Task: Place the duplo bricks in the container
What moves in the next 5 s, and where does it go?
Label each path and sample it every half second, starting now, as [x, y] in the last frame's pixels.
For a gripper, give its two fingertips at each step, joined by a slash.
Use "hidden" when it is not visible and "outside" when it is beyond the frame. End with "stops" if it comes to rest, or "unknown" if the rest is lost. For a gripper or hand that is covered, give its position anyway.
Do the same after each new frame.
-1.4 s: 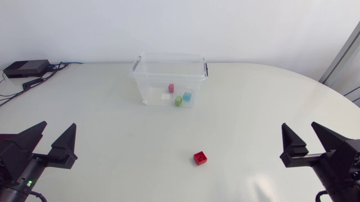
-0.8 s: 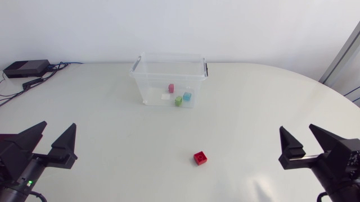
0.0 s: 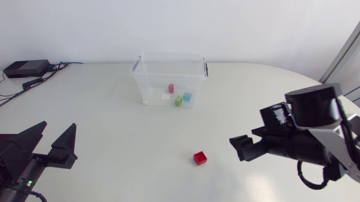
red duplo brick: [200, 158] [200, 158] [200, 158] [199, 158] [201, 138] [202, 124] hidden hidden [191, 90] stops
robot's right gripper: [228, 144]/[252, 135] [203, 164]/[225, 151] [194, 168]/[214, 155] [192, 169]/[211, 158] [197, 163]/[204, 159] [208, 102]/[216, 101] [197, 72]/[204, 71] [179, 63]/[186, 63] [175, 60]/[195, 59] [206, 48]/[233, 46] [232, 85]/[263, 79]

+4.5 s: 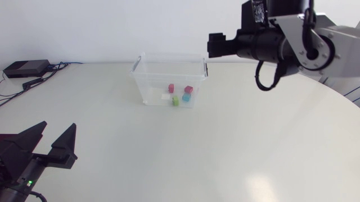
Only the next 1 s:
robot's right gripper: [206, 48]/[233, 46] [232, 85]/[263, 79] [261, 108]/[294, 97]

